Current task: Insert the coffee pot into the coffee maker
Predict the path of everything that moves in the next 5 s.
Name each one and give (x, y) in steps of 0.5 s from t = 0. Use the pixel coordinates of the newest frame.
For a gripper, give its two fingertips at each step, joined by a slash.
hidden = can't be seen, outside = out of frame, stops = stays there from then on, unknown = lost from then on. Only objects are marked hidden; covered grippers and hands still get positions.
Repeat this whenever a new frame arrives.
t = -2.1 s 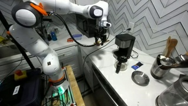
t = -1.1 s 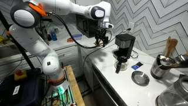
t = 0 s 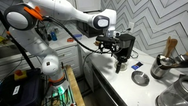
gripper: (112, 56)/(102, 54) (112, 56)/(102, 54) (116, 59)/(106, 58) (121, 63)/(111, 63) (121, 63)/(111, 63) (123, 65)/(113, 64) (123, 65)/(113, 64) (121, 67)/(117, 66) (122, 67)/(116, 65) (122, 65)/(117, 65) (121, 65)/(118, 64)

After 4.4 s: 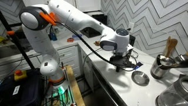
glass coffee pot with black handle: (121, 64) (120, 63) (120, 63) (119, 62) (118, 59) (117, 56) (117, 55) (118, 53) (119, 52) (120, 52) (121, 52)
gripper: (122, 66)/(117, 65) (121, 65)/(118, 64) (122, 65)/(119, 64) (121, 63)/(118, 63) (120, 60)/(117, 60) (119, 57)/(116, 57) (118, 55)/(115, 55) (118, 54)/(115, 54) (118, 53)/(115, 53) (118, 53)/(116, 53) (119, 53)/(117, 52)

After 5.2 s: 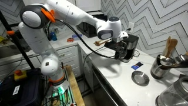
glass coffee pot with black handle: (121, 53) (122, 54) (123, 55) (124, 55) (124, 55) (123, 54) (121, 53) (122, 53) (123, 53) (124, 53) (125, 53)
gripper: (119, 53)/(117, 52) (120, 54)/(117, 53) (122, 55)/(119, 54) (123, 55)/(120, 54) (123, 55)/(120, 54) (123, 55)/(120, 54) (121, 54)/(118, 53) (122, 54)/(119, 53) (122, 54)/(119, 53) stops

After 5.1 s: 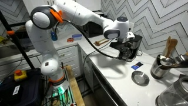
glass coffee pot with black handle: (125, 53) (126, 53) (127, 54) (129, 55) (130, 56) (129, 56) (129, 56) (130, 55) (131, 55) stops
gripper: (123, 54)/(121, 53) (125, 54)/(122, 53) (126, 54)/(123, 53) (128, 55)/(125, 54) (130, 56)/(127, 56) (130, 57)/(127, 56) (131, 56)/(128, 55) (131, 56)/(128, 55) (133, 56)/(130, 55) stops

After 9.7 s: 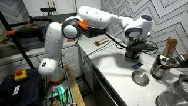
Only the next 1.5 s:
gripper: (136, 53)/(133, 53) (136, 53)/(133, 53) (140, 53)/(132, 53) (140, 55)/(130, 54)

